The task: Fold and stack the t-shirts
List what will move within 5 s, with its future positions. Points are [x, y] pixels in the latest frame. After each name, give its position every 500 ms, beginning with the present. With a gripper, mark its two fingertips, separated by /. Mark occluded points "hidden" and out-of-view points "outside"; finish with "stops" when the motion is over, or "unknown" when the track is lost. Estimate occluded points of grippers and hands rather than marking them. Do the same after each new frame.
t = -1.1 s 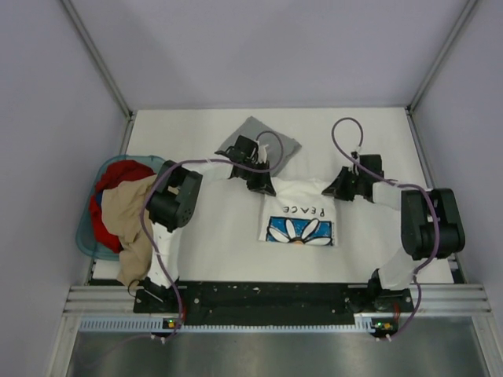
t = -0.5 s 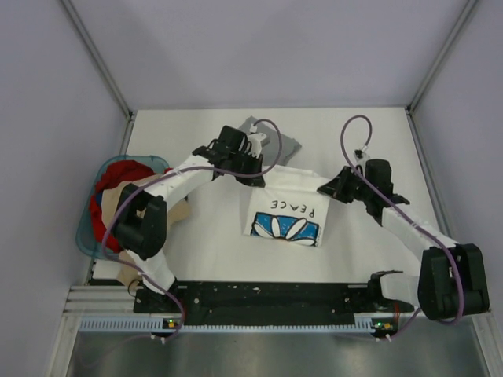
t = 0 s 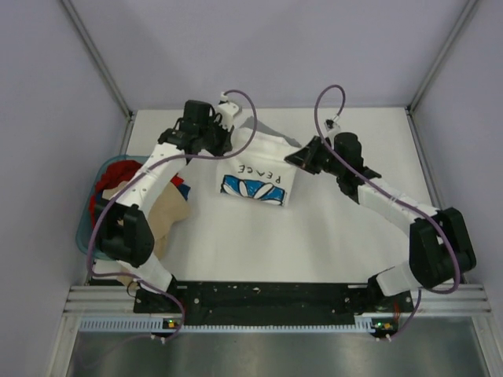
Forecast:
white PEACE daisy t-shirt: [259, 167] [253, 139] [233, 143] [240, 145] [251, 149] [256, 148] [256, 148] [258, 143] [264, 135] [270, 130] [270, 130]
robot's left gripper: [230, 148]/[230, 148] [228, 113]/[228, 113] [210, 116]/[210, 116] [230, 115]/[230, 115] [242, 120]/[242, 120] [226, 100]/[243, 111] [210, 120]/[226, 131] [209, 138]/[224, 148] [217, 141]/[231, 149] [221, 145]/[235, 152] [206, 153]/[222, 163]
robot's right gripper: [287, 158]/[288, 158] [279, 134]/[280, 135] [254, 138]/[255, 138] [271, 135]/[271, 136] [283, 142]/[284, 142] [292, 140]/[301, 146] [288, 139]/[305, 147] [285, 151]/[288, 153] [291, 126]/[292, 127] [294, 113]/[300, 116] [310, 106]/[332, 111]

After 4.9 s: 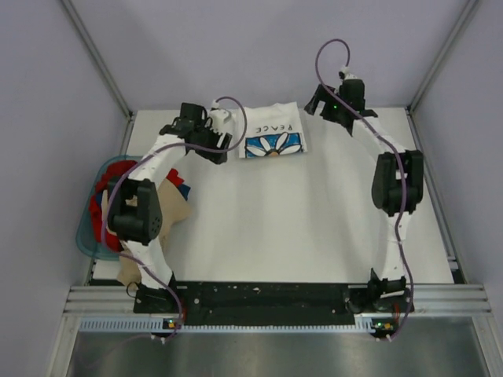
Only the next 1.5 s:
robot's left gripper: [211, 151]/[226, 159] [191, 174]/[210, 185] [180, 186]/[204, 194] [179, 184]/[203, 191]
robot's right gripper: [304, 108]/[325, 114] [326, 167]/[350, 169] [349, 176]/[376, 181] [351, 186]/[378, 190]

